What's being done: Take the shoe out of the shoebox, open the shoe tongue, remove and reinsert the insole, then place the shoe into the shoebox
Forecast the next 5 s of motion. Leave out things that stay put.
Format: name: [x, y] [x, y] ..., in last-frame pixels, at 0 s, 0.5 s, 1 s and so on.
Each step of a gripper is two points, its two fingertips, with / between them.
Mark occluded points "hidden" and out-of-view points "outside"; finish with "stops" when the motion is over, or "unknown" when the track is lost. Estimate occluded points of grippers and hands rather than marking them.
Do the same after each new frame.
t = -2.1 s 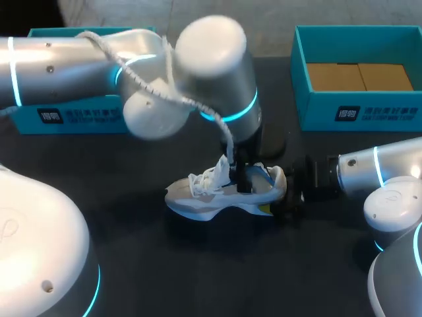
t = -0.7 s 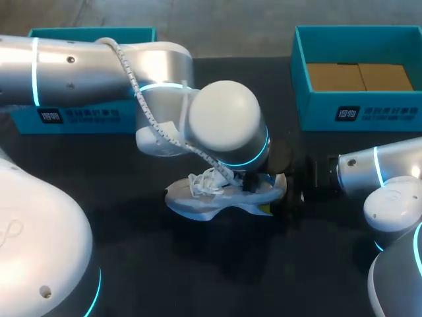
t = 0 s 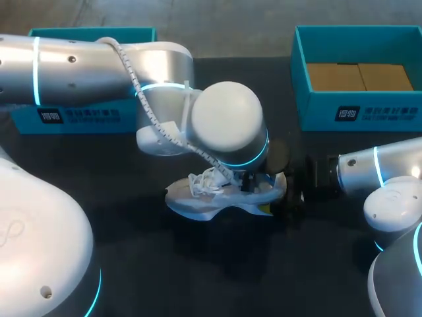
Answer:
blue and black insole: [228, 190] [228, 189] [235, 177] [245, 162] [253, 146] [260, 123] [261, 117] [261, 116] [278, 107] [291, 95] [297, 87]
robot's left gripper: [252, 163]/[252, 168] [253, 164]/[252, 166] [254, 156]/[254, 158] [259, 141]/[259, 143] [271, 123]/[271, 124] [282, 103]/[282, 105] [281, 98]/[281, 99] [281, 98]/[281, 99] [298, 86]/[298, 88] [311, 66]/[312, 67] [310, 58]/[310, 59]

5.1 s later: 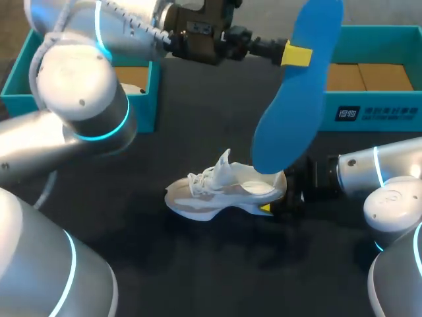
white and beige sneaker: [226, 191] [226, 191] [226, 191] [226, 191] [226, 191] [226, 191] [227, 191] [229, 190] [231, 189] [234, 189] [235, 188]
blue and black insole: [297, 87] [300, 87] [304, 91] [284, 96] [269, 96] [260, 96] stops
robot's left gripper: [310, 56]/[310, 56] [307, 58]/[307, 58] [306, 50]/[306, 49] [288, 54]/[288, 53] [267, 52]/[267, 52] stops
robot's right gripper: [260, 207]/[262, 182] [260, 207]/[262, 182] [260, 207]/[262, 182] [260, 207]/[262, 182] [260, 207]/[262, 182] [260, 207]/[262, 182] [260, 207]/[262, 182] [267, 208]/[271, 180] [280, 205]/[283, 177] [285, 200]/[288, 173] [291, 198]/[295, 171]

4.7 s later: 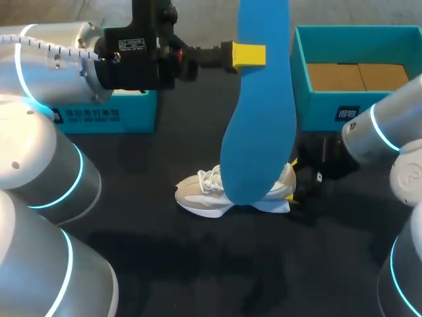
white and beige sneaker: [235, 188] [235, 188] [235, 188] [235, 188] [235, 188] [235, 188] [235, 188] [235, 188] [235, 188] [233, 184] [231, 180]
robot's right gripper: [288, 199]/[292, 171] [291, 196]/[295, 169] [292, 195]/[296, 167] [293, 194]/[297, 166] [291, 194]/[296, 166] [291, 188]/[295, 160] [278, 171]/[280, 143] [260, 172]/[260, 146] [254, 179]/[254, 155] [259, 176]/[259, 171] [257, 175]/[258, 174]

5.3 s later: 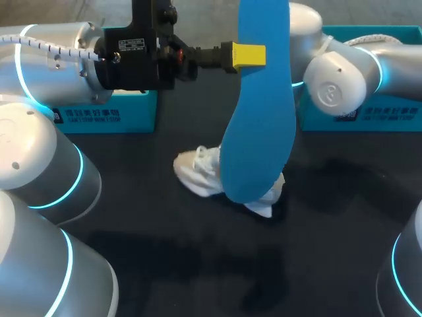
white and beige sneaker: [230, 178] [230, 171] [231, 166] [230, 169] [229, 173] [227, 177] stops
robot's right gripper: [257, 172]/[258, 172] [256, 175]/[257, 175] [251, 177]/[252, 177] [247, 183]/[249, 183] [242, 190]/[245, 190] [228, 179]/[253, 184] [231, 174]/[260, 182] [230, 161]/[258, 171] [236, 136]/[259, 153] [258, 101]/[272, 126] [273, 71]/[275, 101]

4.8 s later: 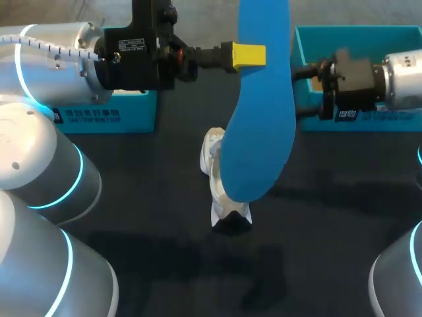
blue and black insole: [260, 96] [260, 96] [254, 98] [246, 92] [252, 82] [242, 97] [230, 104] [235, 85] [239, 77] [243, 80] [246, 82]
robot's left gripper: [266, 55]/[266, 54] [266, 55]/[266, 54] [258, 71]/[258, 72] [248, 77]/[248, 79] [253, 71]/[253, 73] [242, 90]/[241, 92] [229, 100]/[229, 102] [237, 89]/[237, 91] [241, 83]/[241, 84] [246, 87]/[245, 88] [247, 91]/[247, 93]
robot's right gripper: [269, 82]/[274, 110] [272, 70]/[273, 100] [273, 71]/[274, 101] [273, 71]/[274, 101] [273, 71]/[275, 101] [273, 71]/[275, 101] [273, 71]/[274, 101] [271, 64]/[272, 95] [265, 49]/[266, 83] [254, 50]/[256, 83] [251, 64]/[252, 73]

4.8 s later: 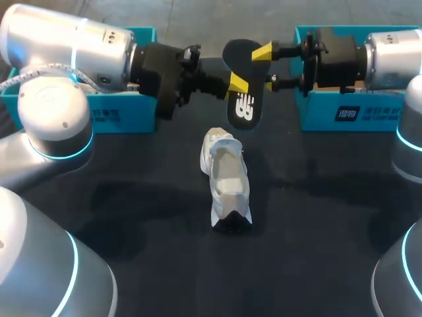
blue and black insole: [245, 83] [247, 81] [249, 88] [251, 96] [247, 104] [245, 107] [243, 109] [245, 109] [248, 108] [251, 106] [255, 103]
robot's left gripper: [247, 89]/[246, 91] [248, 93]/[248, 94] [247, 80]/[236, 98] [233, 57]/[208, 86] [239, 40]/[202, 66] [253, 40]/[208, 55] [258, 42]/[209, 47] [269, 42]/[219, 44] [268, 41]/[219, 48] [254, 52]/[208, 63] [239, 53]/[199, 72]
robot's right gripper: [252, 58]/[253, 77] [252, 68]/[252, 69] [256, 72]/[256, 73] [255, 82]/[255, 84] [252, 90]/[252, 91] [250, 92]/[250, 93] [248, 94]/[248, 95] [249, 93]/[249, 95] [251, 93]/[251, 94] [255, 91]/[255, 92] [260, 86]/[260, 87]

